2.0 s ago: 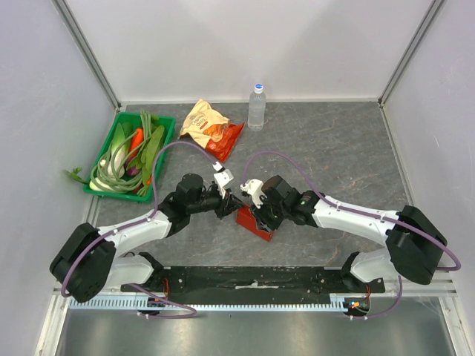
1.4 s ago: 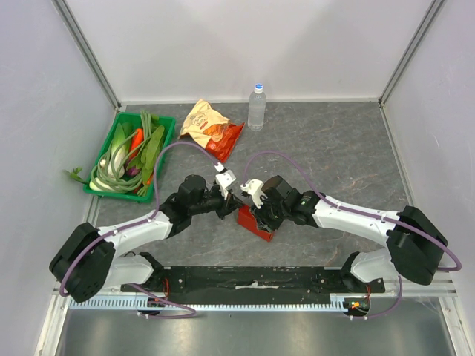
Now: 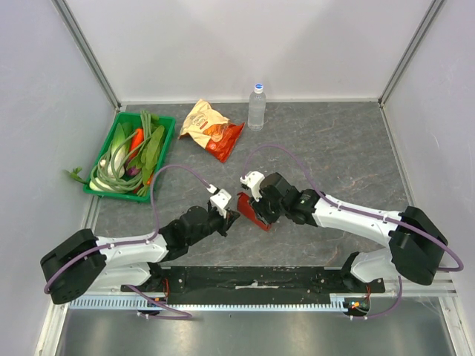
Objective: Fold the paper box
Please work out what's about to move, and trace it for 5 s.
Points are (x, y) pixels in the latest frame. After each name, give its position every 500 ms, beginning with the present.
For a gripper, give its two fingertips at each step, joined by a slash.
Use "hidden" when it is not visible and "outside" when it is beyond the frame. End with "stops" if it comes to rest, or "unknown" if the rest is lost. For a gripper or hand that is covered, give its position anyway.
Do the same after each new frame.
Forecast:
robot's left gripper: (239, 213)/(239, 213) (229, 205)/(236, 209) (223, 198)/(227, 199) (230, 196)/(235, 199) (233, 190)/(238, 195) (232, 194)/(236, 199) (235, 194)/(236, 195) (228, 199)/(229, 201) (233, 198)/(234, 200) (230, 191)/(233, 194) (235, 194)/(237, 196)

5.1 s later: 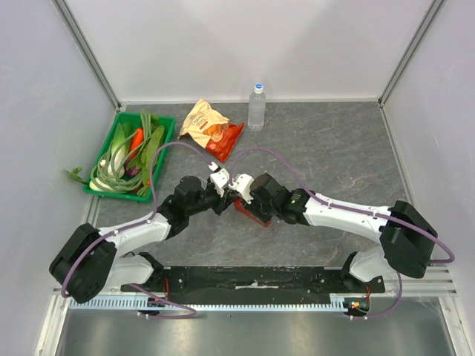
robot's right gripper: (253, 214)/(256, 210) (253, 214)/(256, 209) (253, 214)/(256, 209) (253, 213)/(256, 209) (253, 212)/(256, 208) (251, 216)/(259, 205) (268, 209)/(281, 202) (275, 215)/(280, 213) (277, 215)/(277, 215) (276, 214)/(276, 214) (273, 212)/(273, 212)

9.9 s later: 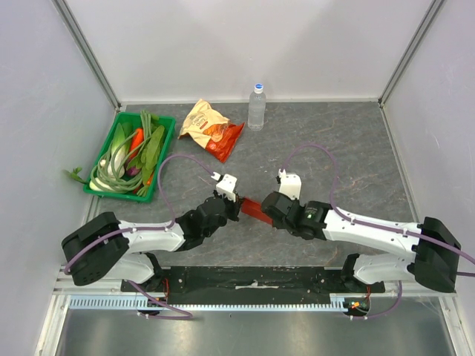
robot's left gripper: (243, 199)/(243, 199) (245, 200)/(245, 200) (246, 201)/(246, 201) (246, 201)/(246, 201) (245, 202)/(245, 202) (245, 202)/(245, 202) (247, 202)/(247, 202) (245, 205)/(248, 206) (225, 219)/(235, 223) (231, 198)/(241, 196) (241, 203)/(247, 201)
robot's right gripper: (277, 216)/(277, 216) (268, 218)/(281, 216) (267, 197)/(272, 199) (258, 201)/(262, 203) (257, 208)/(274, 201) (254, 226)/(267, 209) (262, 216)/(271, 206) (266, 211)/(269, 208) stops

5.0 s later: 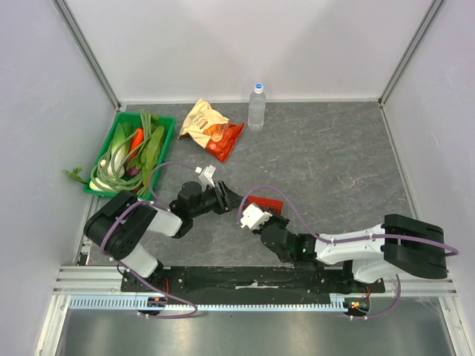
red paper box: (263, 205) (262, 200) (263, 197) (263, 197) (263, 198) (261, 200) (260, 202) (260, 202) (254, 210) (248, 217) (242, 221)
robot's left gripper: (242, 202)/(247, 200) (242, 199)/(245, 198) (244, 199)/(246, 197) (245, 199)/(247, 197) (245, 199)/(247, 197) (245, 199)/(247, 198) (231, 224)/(236, 223) (242, 209)/(254, 218) (266, 181)/(279, 193) (256, 193)/(265, 200) (233, 211)/(245, 215)
robot's right gripper: (264, 210)/(267, 208) (263, 209)/(274, 199) (281, 180)/(293, 181) (277, 192)/(283, 192) (281, 193)/(282, 193) (282, 194)/(283, 194) (293, 215)/(297, 216) (296, 199)/(307, 200) (310, 180)/(327, 181) (287, 210)/(300, 210) (258, 234)/(266, 237)

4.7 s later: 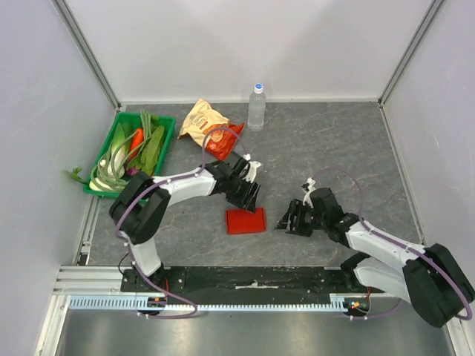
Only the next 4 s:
red paper box: (246, 221) (238, 221) (230, 216) (219, 203) (207, 189) (194, 185) (185, 185) stops
robot's left gripper: (244, 207)/(254, 212) (223, 199)/(237, 202) (193, 181)/(207, 185) (188, 190)/(201, 194) (187, 192)/(200, 197) (185, 193)/(198, 197) (184, 194)/(197, 198) (183, 193)/(196, 197) (183, 185)/(195, 189)
robot's right gripper: (274, 228)/(284, 231) (247, 240)/(255, 243) (223, 218)/(230, 223) (225, 197)/(234, 202) (213, 182)/(222, 185) (202, 183)/(210, 185) (192, 180)/(198, 182) (202, 181)/(214, 181) (307, 168)/(333, 165)

